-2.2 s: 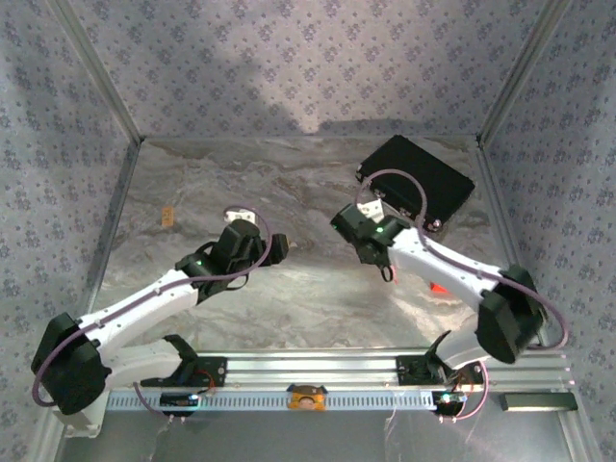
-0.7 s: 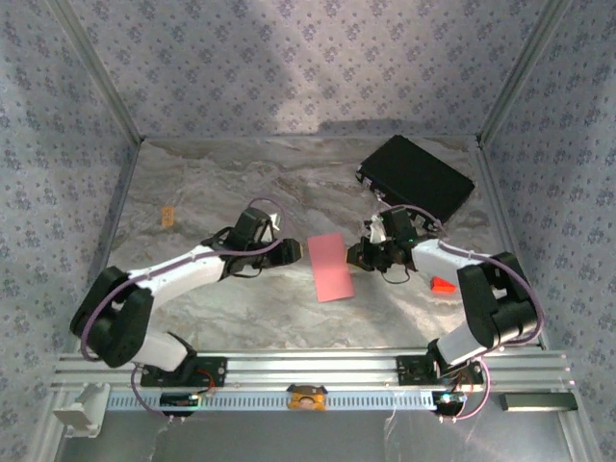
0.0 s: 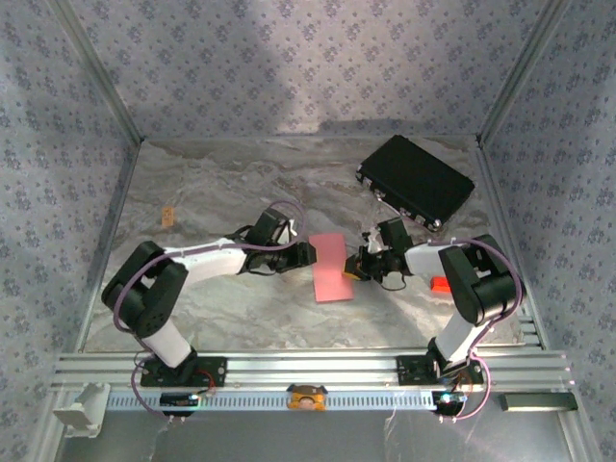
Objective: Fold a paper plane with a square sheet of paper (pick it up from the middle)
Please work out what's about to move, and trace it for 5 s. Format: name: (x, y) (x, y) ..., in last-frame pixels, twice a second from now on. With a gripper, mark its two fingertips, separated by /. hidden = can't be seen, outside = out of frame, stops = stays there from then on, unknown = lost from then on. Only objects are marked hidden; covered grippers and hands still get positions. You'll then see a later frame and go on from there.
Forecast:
robot's left gripper: (301, 264)/(315, 260) (307, 268)/(318, 263) (311, 270)/(320, 266) stops

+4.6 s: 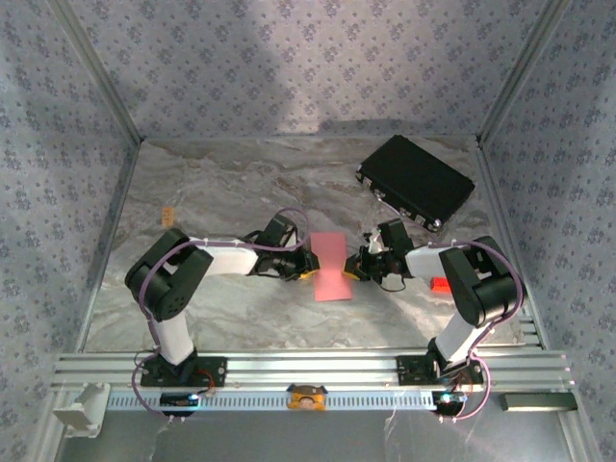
robot's left gripper: (313, 272)/(319, 269) (314, 272)/(318, 270) (315, 271)/(315, 270) (313, 265)/(313, 265) (312, 264)/(312, 264) (312, 264)/(312, 264) (312, 264)/(312, 264) (312, 264)/(312, 264) (312, 264)/(312, 264) (296, 259)/(306, 253) (297, 243)/(305, 240)
robot's right gripper: (343, 271)/(344, 271) (343, 271)/(344, 271) (344, 271)/(345, 272) (336, 260)/(347, 261) (317, 303)/(327, 286) (316, 296)/(326, 279) (317, 287)/(322, 279) (320, 286)/(322, 282) (321, 284)/(321, 284) (322, 285)/(322, 285) (311, 289)/(312, 288)

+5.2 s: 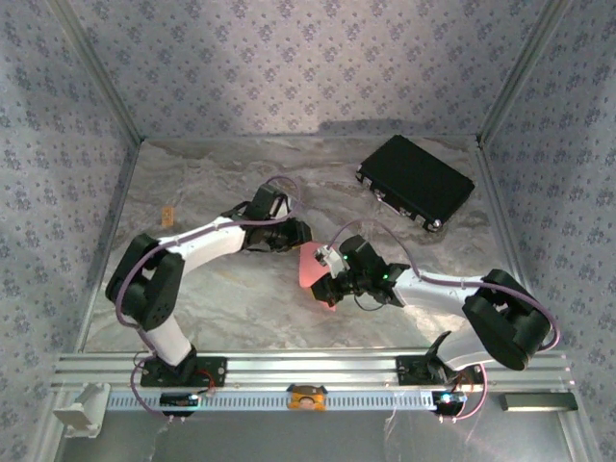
robot's left gripper: (305, 242)/(311, 240) (312, 254)/(316, 253) (314, 257)/(317, 255) (314, 257)/(318, 255) (314, 257)/(318, 255) (314, 257)/(318, 255) (314, 257)/(318, 255) (314, 257)/(318, 255) (314, 257)/(318, 255) (314, 257)/(318, 255) (309, 251)/(317, 249)
robot's right gripper: (310, 290)/(310, 290) (311, 289)/(311, 289) (318, 288)/(319, 287) (324, 284)/(325, 284) stops

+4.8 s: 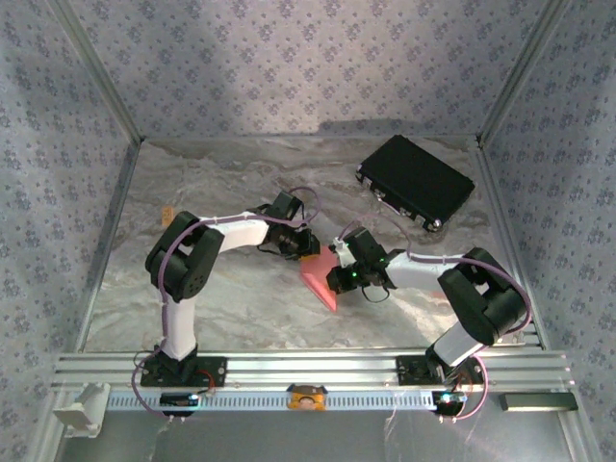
robot's left gripper: (313, 256)/(318, 254) (306, 250)/(310, 248) (317, 276)/(318, 276) (318, 278)/(318, 277) (317, 279)/(318, 278) stops
robot's right gripper: (329, 283)/(329, 283) (329, 283)/(329, 283) (329, 283)/(329, 283) (329, 283)/(329, 283) (329, 283)/(329, 283) (329, 283)/(329, 283) (329, 272)/(338, 271) (317, 287)/(318, 287) (320, 297)/(320, 297) (323, 299)/(324, 299) (325, 298)/(327, 298)

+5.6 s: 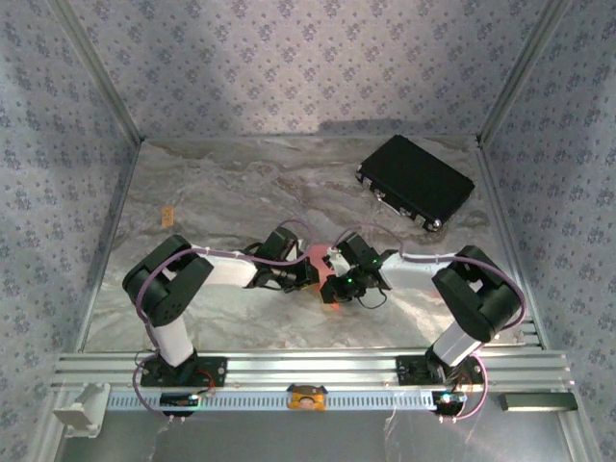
robot's left gripper: (317, 282)/(319, 281) (318, 282)/(319, 281) (318, 282)/(319, 281) (318, 282)/(319, 281) (317, 282)/(318, 281) (316, 281)/(318, 281) (316, 281)/(318, 280) (321, 272)/(322, 272) (324, 288)/(325, 288) (318, 283)/(319, 282) (307, 274)/(308, 273)
robot's right gripper: (323, 300)/(323, 299) (330, 305)/(331, 305) (336, 307)/(338, 307) (326, 301)/(327, 301) (336, 308)/(337, 308) (334, 299)/(335, 299) stops

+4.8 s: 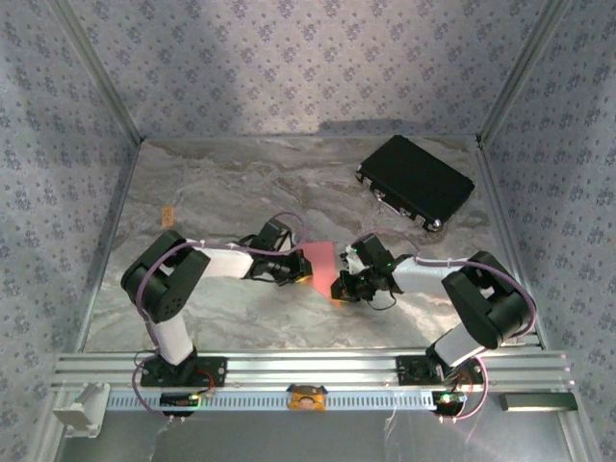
robot's left gripper: (310, 275)/(311, 274) (304, 273)/(306, 273) (305, 272)/(306, 271) (305, 272)/(306, 271) (306, 271)/(308, 271) (306, 267)/(309, 266) (310, 273)/(312, 272) (304, 272)/(306, 271) (296, 268)/(298, 267) (288, 263)/(291, 262) (278, 258)/(289, 252)
robot's right gripper: (332, 297)/(332, 297) (333, 296)/(333, 296) (312, 282)/(313, 282) (320, 287)/(320, 287) (330, 285)/(331, 285) (330, 288)/(331, 289) (329, 289)/(330, 290) (328, 289)/(329, 290) (328, 291)/(328, 291) (331, 289)/(333, 290) (342, 264)/(351, 266)

